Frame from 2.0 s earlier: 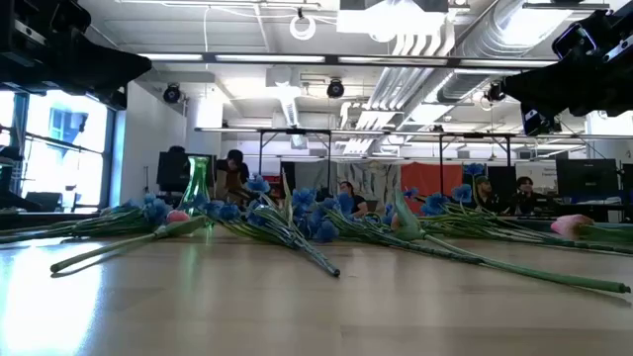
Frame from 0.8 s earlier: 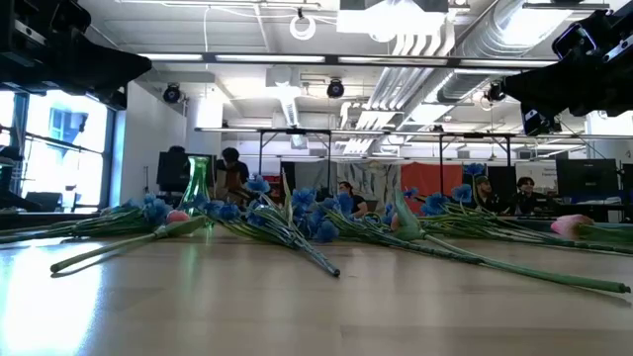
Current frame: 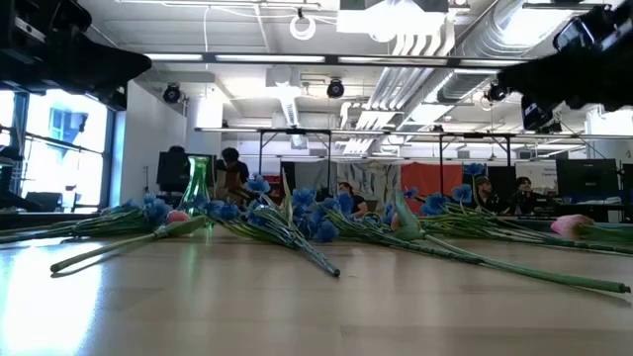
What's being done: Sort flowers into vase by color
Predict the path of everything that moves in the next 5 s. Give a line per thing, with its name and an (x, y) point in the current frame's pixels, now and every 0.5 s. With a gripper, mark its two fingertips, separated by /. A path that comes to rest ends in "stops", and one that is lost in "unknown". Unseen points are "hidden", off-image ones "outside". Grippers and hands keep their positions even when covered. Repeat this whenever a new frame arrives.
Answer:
blue flower bunch: (490, 222) (490, 222) (490, 222) (490, 222) (479, 217) (476, 119) (490, 8) hidden hidden hidden hidden
robot's left gripper: (151, 64)/(151, 64) (151, 63)/(151, 63) (151, 65)/(151, 65) (155, 66)/(155, 66) (157, 50)/(157, 50) (167, 17)/(167, 17) (199, 44)/(199, 44) stops
robot's right gripper: (500, 72)/(498, 75) (508, 3)/(505, 7) (497, 147)/(504, 158) (530, 235)/(548, 231) (534, 247)/(535, 247) (495, 150)/(495, 150) outside outside outside outside outside

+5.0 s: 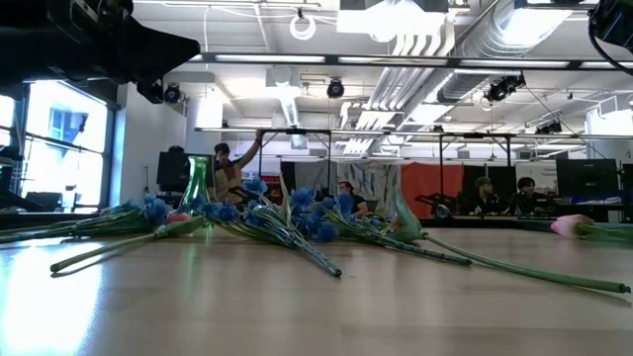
robot's right gripper: outside outside outside outside outside outside outside outside outside outside/(624, 61) outside

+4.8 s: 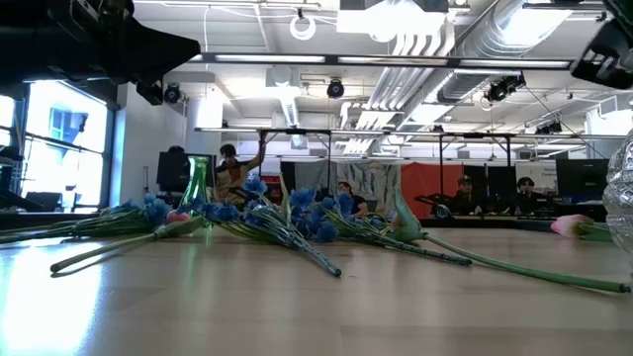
small peach-pink tulip: (75, 223) (75, 223) (75, 223) (75, 223) (75, 223) (75, 223) (77, 222) (110, 172) (186, 69) (226, 36) (212, 65)
robot's left gripper: (201, 47)/(201, 47) (205, 56)/(205, 56) (213, 95)/(213, 95) (145, 125)/(145, 125) (71, 178)/(84, 184) (70, 206)/(87, 217) (67, 222)/(72, 227) (87, 169)/(87, 169) (227, 26)/(227, 26) (214, 29)/(214, 29) (213, 45)/(213, 45)
robot's right gripper: outside outside (592, 183)/(594, 178) (531, 212)/(534, 210) (466, 190)/(477, 189) (468, 185)/(476, 184) (485, 185)/(494, 181) (480, 169)/(491, 165) stops

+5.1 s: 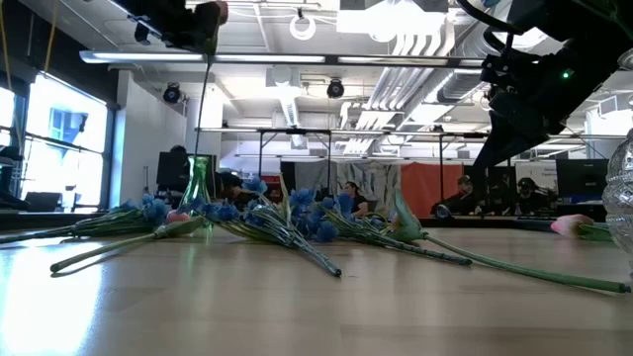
blue flower bunch: (101, 222) (101, 222) (101, 222) (101, 222) (101, 222) (101, 223) (185, 127) (270, 31) (321, 9) (366, 5) (386, 6)
small peach-pink tulip: (209, 71) (205, 116) (207, 138) stops
robot's left gripper: (215, 52)/(215, 52) (204, 66)/(211, 66) (185, 56)/(194, 48) (166, 85)/(173, 79) (89, 190)/(102, 190) (82, 234)/(101, 236) (128, 182)/(129, 182) (265, 28)/(265, 28) (323, 43)/(323, 43) (373, 20)/(373, 20) (392, 20)/(393, 18)
robot's right gripper: (476, 166)/(488, 162) (477, 167)/(489, 163) (476, 166)/(488, 162) (481, 172)/(491, 170) (477, 170)/(488, 168) (475, 167)/(487, 165) (475, 168)/(487, 166) (449, 170)/(455, 166) (391, 117)/(396, 125) (382, 69)/(379, 84) (378, 43)/(375, 55)

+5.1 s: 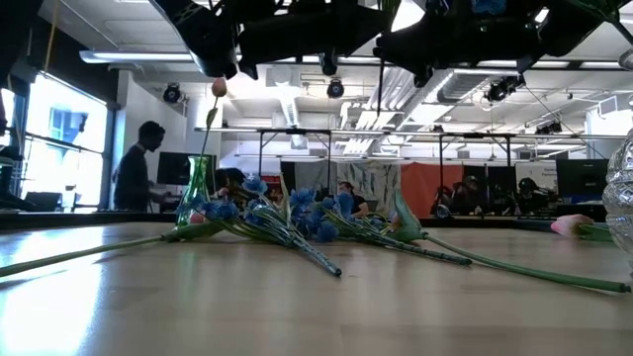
blue flower bunch: (591, 6) (591, 6) (591, 6) (591, 6) (583, 8) (579, 10) (583, 10) (586, 10) (586, 10) (586, 10) (591, 10)
blue flower bunch: (389, 6) (423, 6) (497, 4) hidden hidden hidden hidden (623, 8) stops
robot's left gripper: (393, 22)/(394, 20) (374, 64)/(379, 57) (311, 123)/(318, 123) (292, 121)/(300, 124) (292, 121)/(301, 123) (293, 119)/(302, 121) (293, 120)/(303, 121) (294, 120)/(303, 121) (278, 92)/(289, 94) (176, 108)/(185, 106) (161, 183)/(177, 169)
robot's right gripper: (378, 44)/(375, 52) (411, 57)/(411, 57) (531, 37)/(531, 37) outside outside outside outside outside (610, 97)/(613, 102) (566, 155)/(569, 158) (540, 186)/(546, 188)

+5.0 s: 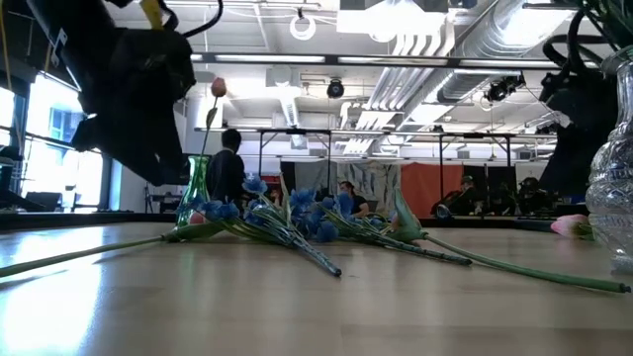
blue flower bunch: (591, 10) (591, 10) (591, 11) (590, 12) (590, 12) (590, 12) (590, 12) (590, 12) (590, 12) (588, 12) (560, 26)
blue flower bunch: (619, 10) (619, 10) (619, 10) (619, 10) (619, 10) (619, 10) (619, 10) (619, 10) (619, 10) (618, 10) (597, 17)
pink tulip with broad leaves: (131, 243) (131, 243) (149, 183) (181, 83) (198, 69) (215, 56) (218, 54) (212, 83) (206, 121) (201, 139) (201, 140)
robot's left gripper: (161, 183)/(177, 169) (151, 241)/(171, 238) (142, 245)/(143, 245) (181, 84)/(181, 84) (253, 38)/(253, 38) (271, 1)/(271, 1) (218, 51)/(218, 51) (220, 74)/(220, 74) (202, 111)/(209, 112) (205, 82)/(211, 82) (229, 83)/(232, 81)
robot's right gripper: (540, 186)/(546, 188) (517, 189)/(521, 192) (486, 148)/(488, 153) (486, 152)/(488, 156) (482, 154)/(484, 159) (483, 153)/(484, 158) (483, 153)/(484, 158) (482, 153)/(484, 158) (483, 153)/(484, 158) (491, 168)/(492, 170) (540, 195)/(543, 195)

